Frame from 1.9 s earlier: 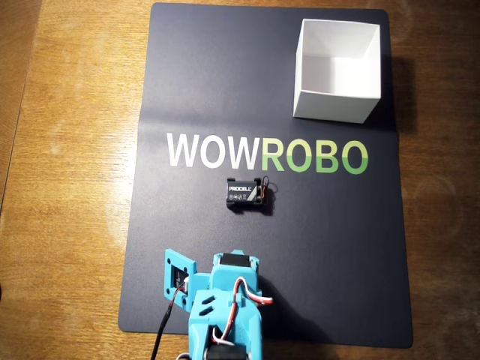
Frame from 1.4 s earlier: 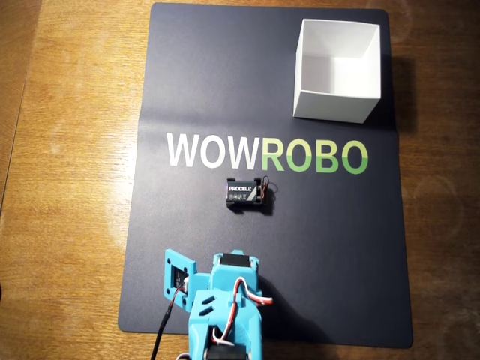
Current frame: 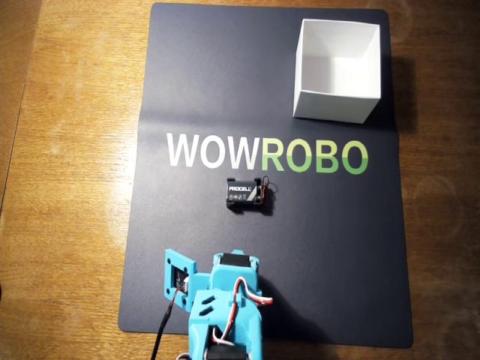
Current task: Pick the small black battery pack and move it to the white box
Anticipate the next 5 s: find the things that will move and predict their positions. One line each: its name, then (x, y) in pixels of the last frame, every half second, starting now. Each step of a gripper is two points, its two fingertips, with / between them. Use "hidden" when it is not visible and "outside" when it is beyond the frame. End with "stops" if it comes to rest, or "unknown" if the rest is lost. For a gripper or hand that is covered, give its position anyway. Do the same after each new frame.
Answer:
light blue robot gripper: (238, 250)/(238, 256) (238, 250)/(238, 256) (238, 250)/(238, 256) (237, 251)/(237, 257) (236, 251)/(236, 257) (234, 234)/(234, 243) (232, 213)/(232, 226) (233, 194)/(233, 212) (246, 181)/(244, 213) (251, 174)/(249, 214) (244, 175)/(244, 213)

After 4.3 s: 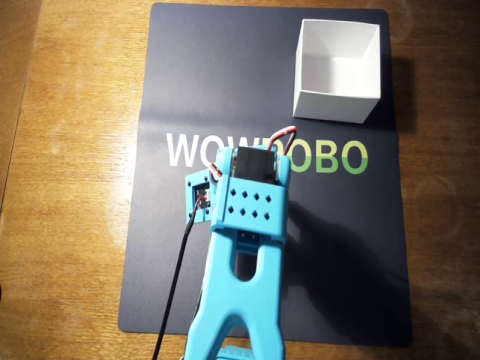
light blue robot gripper: (253, 173)/(251, 213) (247, 176)/(247, 214) (239, 173)/(240, 210) (242, 173)/(242, 209) (244, 173)/(244, 207) (244, 174)/(243, 207) (241, 177)/(242, 207) (240, 179)/(241, 207) stops

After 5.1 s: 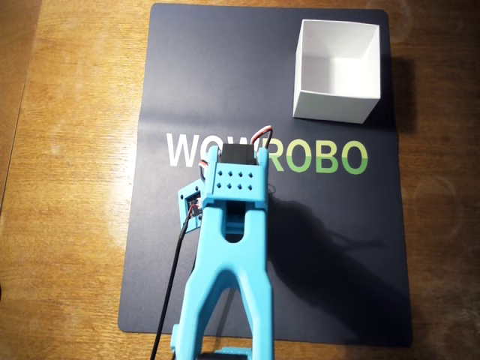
small black battery pack: hidden hidden (293, 51) (307, 51) (330, 50) (354, 49) (351, 58) hidden hidden (337, 71) (337, 71)
light blue robot gripper: (239, 182)/(241, 209) (238, 169)/(239, 196) (273, 74)/(275, 104) (301, 36)/(304, 66) (325, 36)/(327, 65) (349, 35)/(350, 65) (347, 43)/(348, 72) (344, 40)/(347, 76) (328, 21)/(330, 58) (309, 16)/(310, 52) (280, 64)/(281, 93)

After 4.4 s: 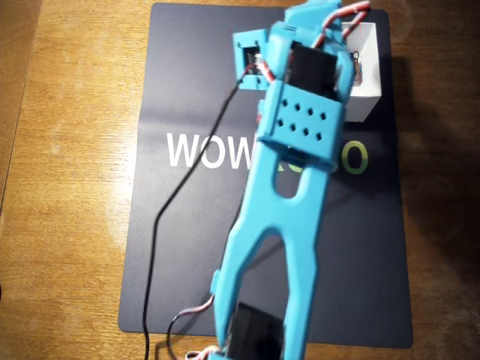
light blue robot gripper: (314, 6)/(316, 43) (286, 54)/(287, 85) (257, 102)/(258, 126) (235, 145)/(235, 163) (237, 166)/(236, 182) (239, 186)/(238, 200) (240, 205)/(238, 217) (241, 220)/(239, 231) stops

